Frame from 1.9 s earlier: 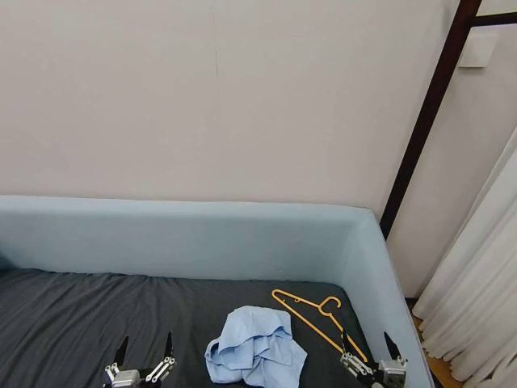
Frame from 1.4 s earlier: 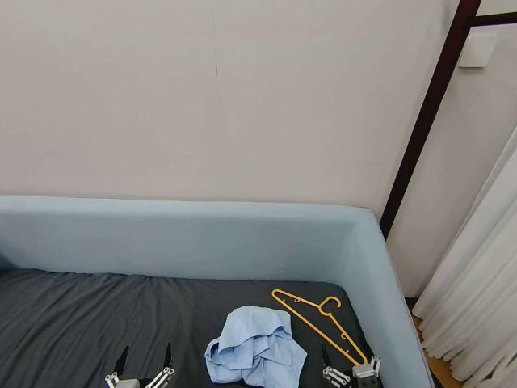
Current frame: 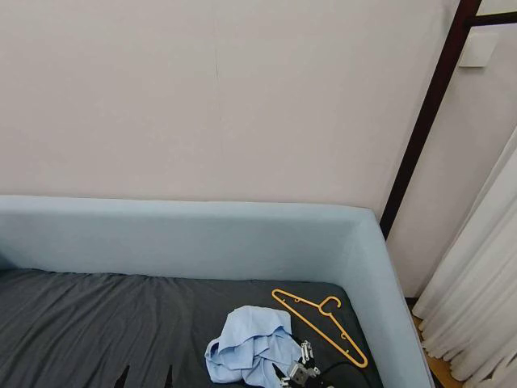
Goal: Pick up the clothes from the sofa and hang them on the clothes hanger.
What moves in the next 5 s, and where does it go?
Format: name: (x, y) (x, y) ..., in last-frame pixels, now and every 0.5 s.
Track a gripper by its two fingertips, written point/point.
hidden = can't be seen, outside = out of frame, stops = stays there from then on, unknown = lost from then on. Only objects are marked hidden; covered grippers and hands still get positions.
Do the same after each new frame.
light blue shirt: (256, 347) (256, 347) (256, 347) (256, 344) (257, 337) (259, 332) (266, 331) (272, 334) stops
robot's left gripper: (129, 369)/(168, 368) (127, 368)/(166, 366) (127, 370)/(166, 368) (128, 370)/(167, 368) (134, 375)/(172, 375) (154, 383)/(188, 378) (179, 371)/(208, 365) (182, 372)/(210, 366) outside/(186, 382) outside outside
robot's right gripper: (290, 337)/(275, 363) (285, 336)/(275, 351) (278, 340)/(277, 341) (270, 312)/(270, 312) (275, 252)/(275, 252) (291, 248)/(291, 248) (331, 255)/(331, 255) (351, 285)/(348, 287) (374, 312)/(358, 324) (302, 316)/(278, 340) (226, 326)/(206, 358)

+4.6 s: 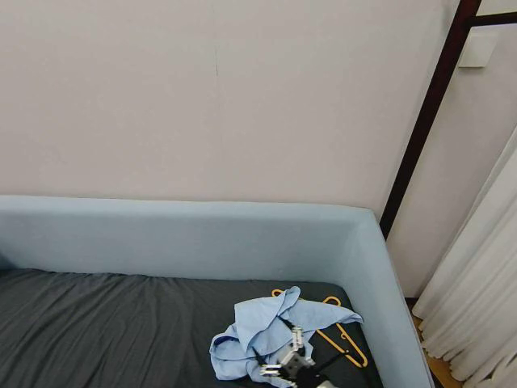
light blue shirt: (273, 336) (273, 336) (273, 336) (273, 336) (273, 336) (273, 336) (273, 336) (272, 335) (269, 327) (263, 320) (264, 319)
robot's left gripper: outside outside outside outside outside outside outside (177, 380)/(204, 370) (222, 346)/(247, 338) (220, 339)/(244, 331) (229, 334)/(250, 324)
robot's right gripper: (283, 318)/(259, 344) (223, 327)/(203, 358) (221, 328)/(204, 357) (239, 317)/(224, 344) (231, 306)/(226, 333) (229, 314)/(228, 330) (231, 321)/(231, 321) (235, 306)/(235, 306) (235, 273)/(235, 273) (241, 263)/(241, 263) (245, 262)/(245, 262)

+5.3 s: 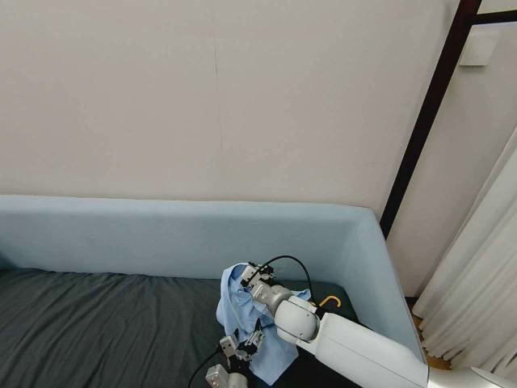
light blue shirt: (265, 320) (266, 320) (267, 322) (267, 325) (266, 325) (264, 327) (262, 327) (258, 329) (255, 330) stops
robot's left gripper: (237, 330)/(257, 320) (245, 325)/(253, 321) (242, 324)/(242, 324) (226, 322)/(226, 322) (224, 324)/(224, 324) (216, 325)/(216, 325) (210, 327)/(211, 327) (194, 330)/(194, 330) (179, 324)/(180, 324) (179, 332)/(179, 332) (179, 333)/(179, 333)
robot's right gripper: (249, 263)/(249, 263) (252, 264)/(252, 264) (256, 264)/(256, 264) (253, 280)/(249, 284) (264, 284)/(247, 296) (257, 298)/(230, 306) (236, 305)/(210, 306) (247, 312)/(222, 310) (264, 303)/(239, 313) (244, 315)/(219, 321) (256, 318)/(237, 324)

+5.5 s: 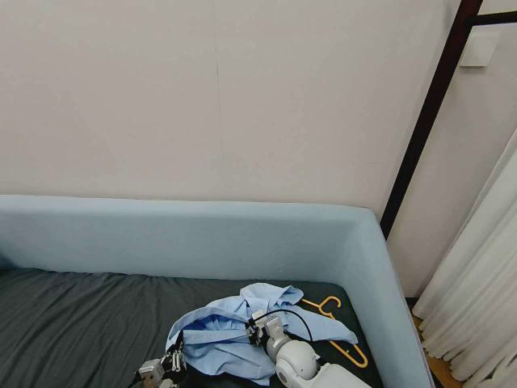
light blue shirt: (254, 331) (243, 328) (234, 317) (228, 275) (221, 237) (202, 226) (222, 237) (233, 268) (237, 311) (237, 330) (238, 339)
robot's left gripper: (178, 334)/(179, 334) (177, 333)/(177, 333) (170, 301)/(170, 301) (162, 237)/(163, 237) (138, 160)/(138, 160) (122, 146)/(122, 146) (171, 162)/(171, 162) (157, 103)/(157, 103) (177, 184)/(177, 185) (183, 256)/(183, 256) (204, 288)/(205, 288)
robot's right gripper: (254, 318)/(247, 322) (252, 315)/(252, 315) (254, 270)/(254, 270) (266, 214)/(266, 214) (274, 145)/(274, 145) (270, 131)/(270, 131) (312, 175)/(312, 175) (358, 166)/(358, 167) (319, 222)/(319, 222) (271, 265)/(271, 265) (281, 282)/(281, 282)

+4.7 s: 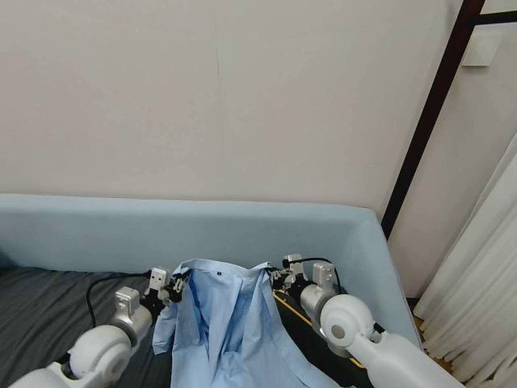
orange clothes hanger: (321, 323) (321, 323) (321, 323) (321, 323) (321, 323) (321, 323) (321, 323) (321, 323) (321, 323) (321, 322) (320, 306)
robot's left gripper: (189, 272)/(189, 272) (214, 296)/(214, 296) (217, 295)/(217, 295) (211, 295)/(212, 295) (209, 296)/(209, 296) (210, 296)/(210, 296) (211, 295)/(211, 295) (214, 298)/(214, 298) stops
robot's right gripper: (268, 267)/(268, 267) (283, 290)/(283, 290) (280, 294)/(280, 294) (292, 296)/(285, 298) (319, 293)/(300, 297) (339, 302)/(316, 305) (349, 313)/(326, 316) (349, 318)/(331, 320) (343, 322)/(335, 323) (336, 323)/(335, 323) (336, 305)/(335, 306)

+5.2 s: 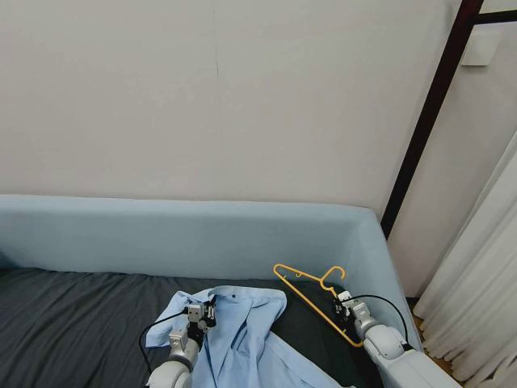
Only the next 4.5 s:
orange clothes hanger: (320, 298) (317, 288) (310, 296) (296, 301) (274, 301) (256, 300) (242, 298) (234, 297) (228, 296) (228, 295)
robot's left gripper: (213, 296)/(213, 296) (204, 287)/(204, 287) (199, 272)/(199, 272) (200, 271)/(200, 271) (210, 271)/(211, 271) (216, 277)/(216, 277) (223, 279)/(223, 279) (227, 278)/(227, 278) (229, 289)/(229, 289) (228, 294)/(234, 297)
robot's right gripper: (337, 295)/(336, 295) (338, 284)/(337, 285) (336, 301)/(335, 302) (317, 300)/(316, 301) (293, 297)/(292, 299) (278, 295)/(277, 296) (269, 290)/(268, 291) (259, 289)/(258, 290) (254, 286)/(254, 287) (255, 286)/(254, 288)

